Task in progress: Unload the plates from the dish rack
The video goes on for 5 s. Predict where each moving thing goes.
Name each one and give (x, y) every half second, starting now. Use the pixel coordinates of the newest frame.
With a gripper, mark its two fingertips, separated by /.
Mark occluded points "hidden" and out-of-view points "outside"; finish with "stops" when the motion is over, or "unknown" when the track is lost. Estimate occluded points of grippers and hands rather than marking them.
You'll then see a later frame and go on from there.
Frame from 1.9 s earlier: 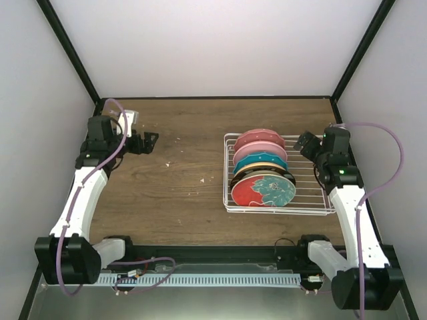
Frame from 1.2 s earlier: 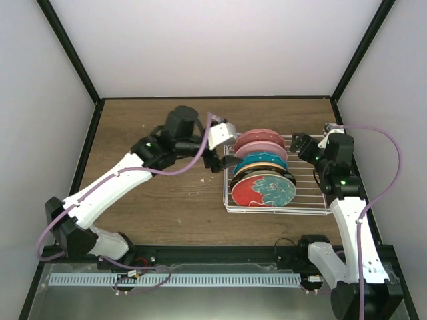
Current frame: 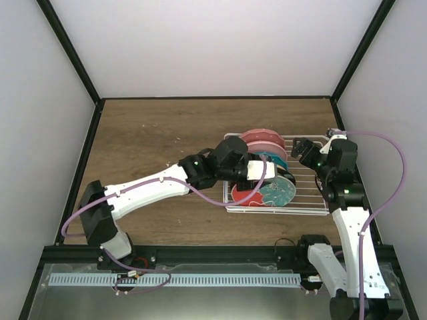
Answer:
red and teal floral plate: (264, 191) (264, 191) (264, 191) (264, 191) (262, 191) (259, 190) (261, 185) (256, 169) (209, 122) (159, 120) (138, 130)
robot's left gripper: (268, 168)/(270, 183) (267, 173)/(268, 187) (268, 175)/(269, 182) (269, 177)/(269, 179) (269, 177)/(269, 179) (265, 175)/(265, 177) (265, 164)/(265, 166) (254, 148)/(255, 150) (203, 103)/(205, 104) (122, 104)/(123, 104) (117, 127)/(117, 126)
robot's right gripper: (296, 139)/(319, 150) (295, 139)/(319, 150) (296, 140)/(320, 151) (298, 142)/(322, 153) (300, 144)/(324, 155) (301, 144)/(325, 155) (304, 147)/(327, 159) (305, 146)/(328, 160) (303, 142)/(326, 156) (301, 139)/(323, 153) (299, 138)/(322, 151)

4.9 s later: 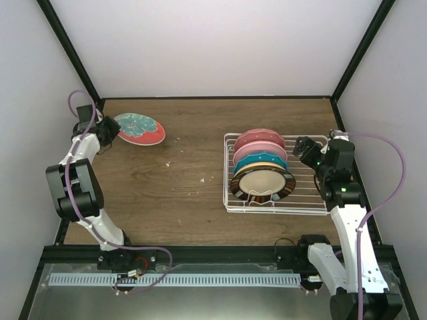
red and teal floral plate: (139, 129) (133, 134) (135, 141) (136, 140) (137, 135) stops
robot's left gripper: (116, 127)/(117, 126) (111, 136)/(112, 135) (115, 155)/(119, 146) (112, 157)/(120, 142) (176, 87)/(191, 88) (223, 125)/(231, 141) (242, 152)/(244, 171) (252, 164)/(253, 178) (259, 168)/(260, 175) (262, 170)/(262, 172) (261, 168)/(262, 169)
robot's right gripper: (299, 139)/(322, 152) (300, 139)/(323, 152) (299, 139)/(323, 152) (299, 139)/(323, 152) (299, 138)/(323, 151) (302, 139)/(326, 152) (303, 143)/(328, 155) (305, 146)/(329, 159) (306, 146)/(331, 159) stops

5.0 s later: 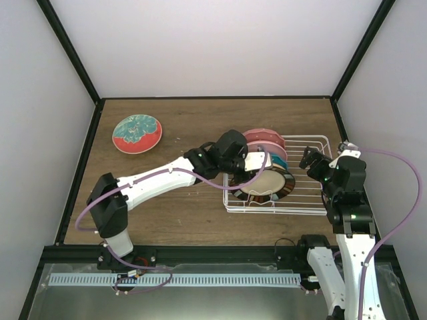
cream plate with dark striped rim: (262, 184) (259, 166) (200, 111) (142, 122) (137, 127) (141, 129) (140, 129) (140, 133) (137, 134) stops
robot's left gripper: (262, 168)/(262, 170) (251, 150)/(251, 151) (191, 98)/(192, 99) (107, 114)/(108, 113) (117, 127)/(117, 126) (120, 133)/(120, 132) (119, 134)/(121, 128) (118, 141)/(123, 125) (115, 142)/(122, 124) (107, 143)/(117, 125) (96, 145)/(110, 128)
robot's right gripper: (308, 148)/(333, 161) (307, 149)/(332, 162) (304, 148)/(328, 160) (301, 146)/(325, 158) (301, 146)/(325, 158) (302, 145)/(326, 158) (303, 147)/(327, 160) stops

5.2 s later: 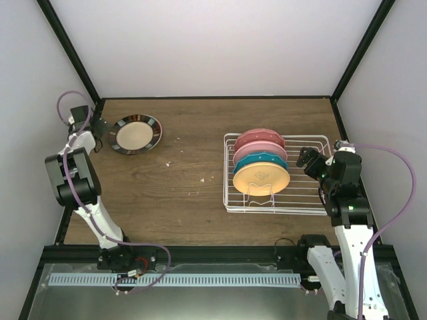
yellow plate: (262, 179) (262, 179) (262, 179) (262, 179) (262, 179) (262, 179) (261, 174) (260, 148) (164, 102) (132, 115) (135, 127)
robot's left gripper: (87, 140)/(101, 122) (198, 99)/(213, 107) (240, 151)/(244, 167) (247, 159)/(249, 175) (251, 161)/(253, 174) (252, 165)/(253, 169) (252, 159)/(253, 162) (244, 134)/(245, 137) (130, 85)/(133, 85) (117, 126)/(118, 124) (122, 139)/(123, 137)

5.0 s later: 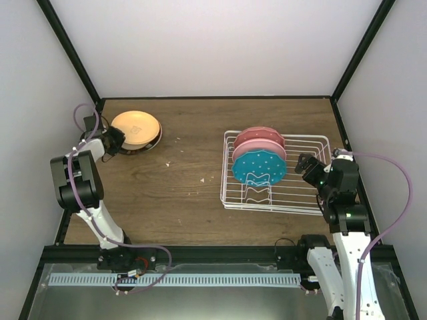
blue polka-dot plate: (260, 167) (260, 167) (260, 167) (260, 167) (260, 167) (260, 167) (260, 169) (258, 166) (249, 147) (202, 105) (188, 121)
robot's left gripper: (122, 139)/(124, 136) (115, 146)/(123, 129) (104, 126)/(118, 111) (232, 124)/(242, 141) (246, 143)/(250, 164) (250, 148)/(253, 162) (255, 154)/(256, 159) (253, 151)/(254, 156) (244, 134)/(247, 139) (171, 90)/(176, 92) (173, 135)/(176, 133)
robot's right gripper: (302, 155)/(325, 169) (301, 154)/(324, 168) (301, 153)/(323, 166) (300, 152)/(323, 165) (303, 155)/(325, 168) (303, 157)/(327, 170) (303, 157)/(327, 170) (292, 156)/(315, 165) stops

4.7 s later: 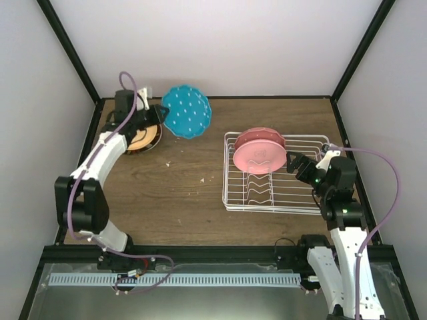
blue polka-dot plate: (186, 111) (190, 130) (193, 138) stops
robot's left gripper: (165, 110)/(168, 109) (173, 136)/(176, 133) (174, 140)/(178, 136) (171, 144)/(183, 133) (167, 142)/(183, 130) (154, 127)/(173, 116) (233, 128)/(246, 141) (240, 133)/(250, 150) (246, 138)/(250, 147) (248, 140)/(249, 142) (247, 138)/(248, 139)
robot's right gripper: (289, 153)/(310, 162) (295, 156)/(318, 165) (297, 157)/(320, 167) (296, 156)/(320, 166) (296, 155)/(320, 165) (295, 155)/(319, 164) (294, 154)/(318, 163) (298, 158)/(322, 167) (300, 157)/(324, 167) stops

